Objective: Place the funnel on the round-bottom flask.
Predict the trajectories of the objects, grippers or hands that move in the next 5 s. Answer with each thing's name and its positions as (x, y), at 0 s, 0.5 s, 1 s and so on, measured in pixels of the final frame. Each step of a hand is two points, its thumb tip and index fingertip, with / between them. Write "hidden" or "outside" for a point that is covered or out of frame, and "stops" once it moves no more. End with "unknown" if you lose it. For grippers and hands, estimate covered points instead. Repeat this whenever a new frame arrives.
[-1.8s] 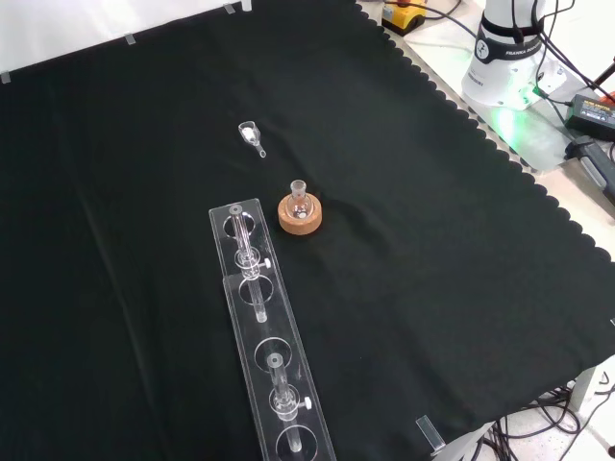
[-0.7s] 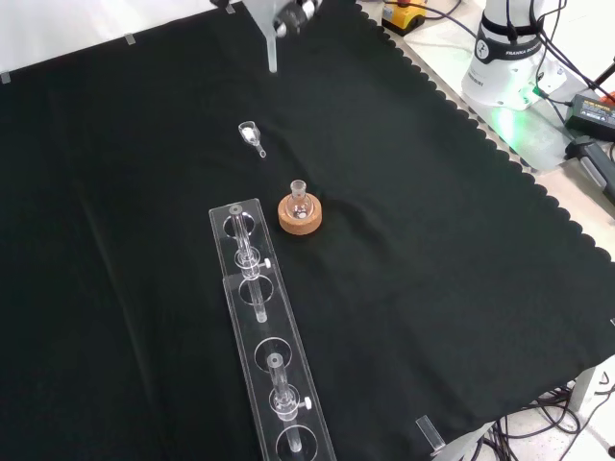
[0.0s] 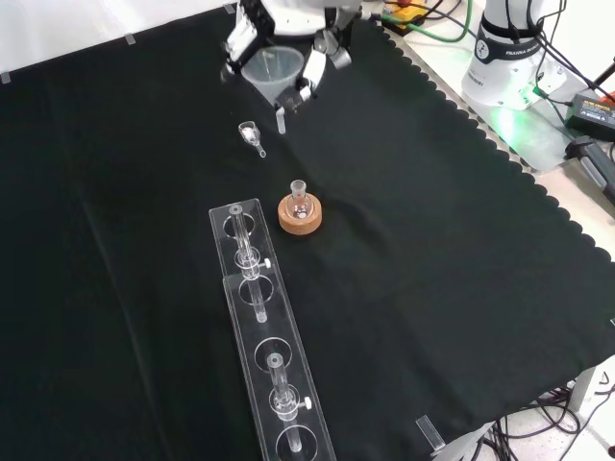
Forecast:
translucent plastic funnel: (274, 78) (291, 102) (297, 122) (292, 128) (287, 135) (282, 142) (283, 151) (289, 151) (293, 153) (289, 158) (291, 158)
white five-fingered robot hand: (281, 106)/(226, 77) (300, 131)/(245, 107) (306, 154)/(252, 134) (300, 158)/(248, 137) (295, 163)/(245, 140) (290, 169)/(242, 145) (290, 181)/(241, 155) (297, 179)/(248, 157) (302, 179)/(253, 160) (298, 185)/(250, 165) (298, 188)/(250, 164)

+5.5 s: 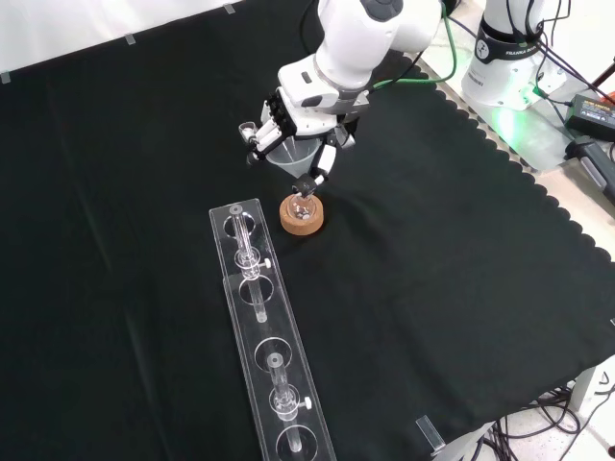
translucent plastic funnel: (295, 158) (289, 159) (288, 168) (294, 169) (301, 167) (307, 165) (309, 166) (311, 172) (316, 182) stops
small glass round-bottom flask: (302, 204) (301, 204) (301, 203) (303, 202) (306, 201) (308, 201) (315, 210) (319, 216) stops
cork ring stand: (302, 214) (302, 214) (302, 214) (304, 214) (306, 214) (309, 213) (315, 223) (319, 229) stops
white five-fingered robot hand: (299, 190)/(251, 160) (291, 190)/(245, 158) (291, 199)/(245, 169) (298, 201)/(251, 171) (307, 200)/(261, 169) (316, 201)/(269, 168) (322, 200)/(271, 166) (322, 204)/(272, 172) (319, 215)/(275, 186) (325, 216)/(273, 184) (333, 203)/(260, 169)

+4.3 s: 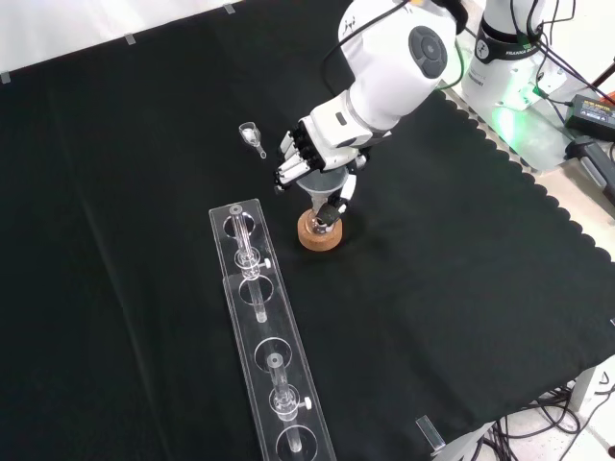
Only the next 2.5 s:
white five-fingered robot hand: (322, 222)/(279, 190) (330, 208)/(265, 175) (338, 195)/(251, 161) (334, 141)/(236, 119) (322, 61)/(220, 60) outside

